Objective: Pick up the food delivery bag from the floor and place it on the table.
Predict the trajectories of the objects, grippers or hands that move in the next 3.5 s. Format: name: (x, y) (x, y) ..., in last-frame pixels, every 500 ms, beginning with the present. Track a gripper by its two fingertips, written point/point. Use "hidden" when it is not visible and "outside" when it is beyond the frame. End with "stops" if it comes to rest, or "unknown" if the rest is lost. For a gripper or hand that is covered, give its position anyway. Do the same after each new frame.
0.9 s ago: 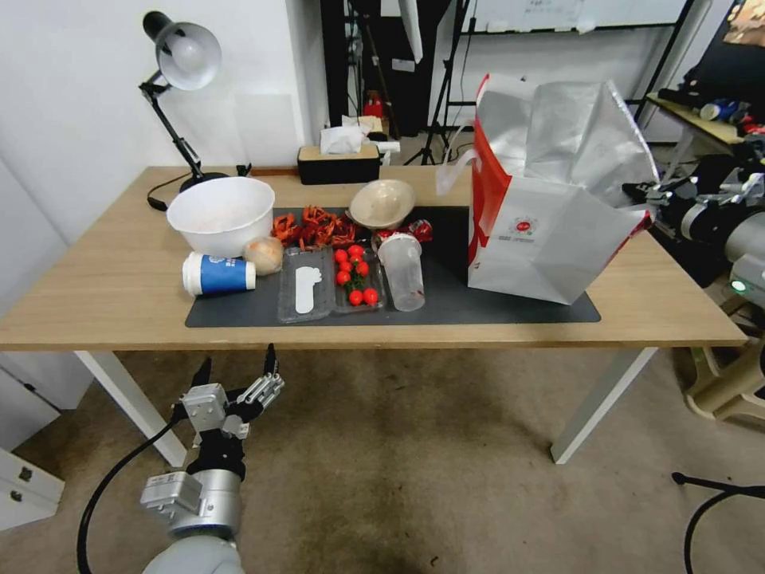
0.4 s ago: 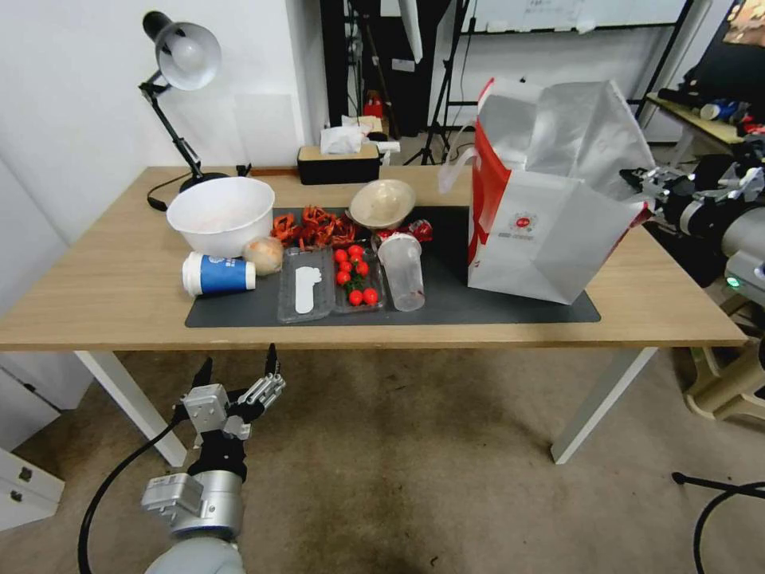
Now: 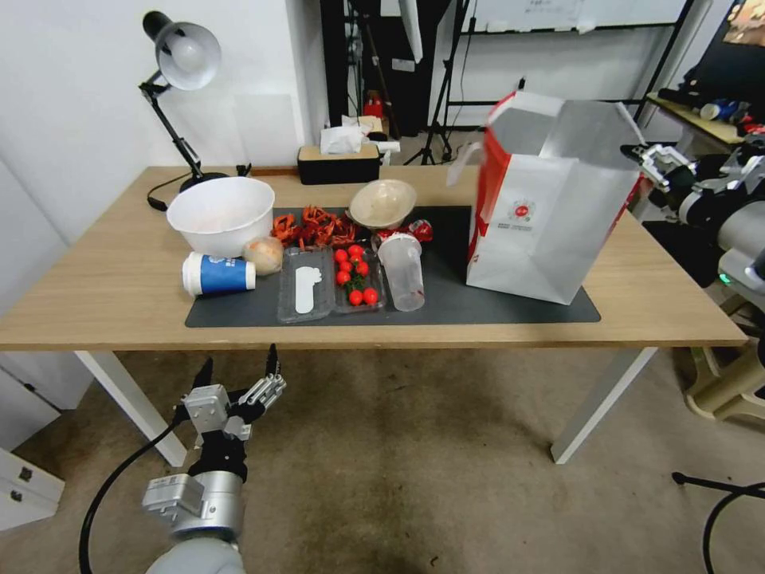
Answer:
robot's right gripper: (643, 186)/(625, 146) (654, 177)/(625, 137) (707, 131)/(650, 112) (703, 128)/(629, 127) (631, 237)/(554, 247) (588, 316)/(514, 323) (542, 361)/(475, 365) (525, 372)/(461, 376)

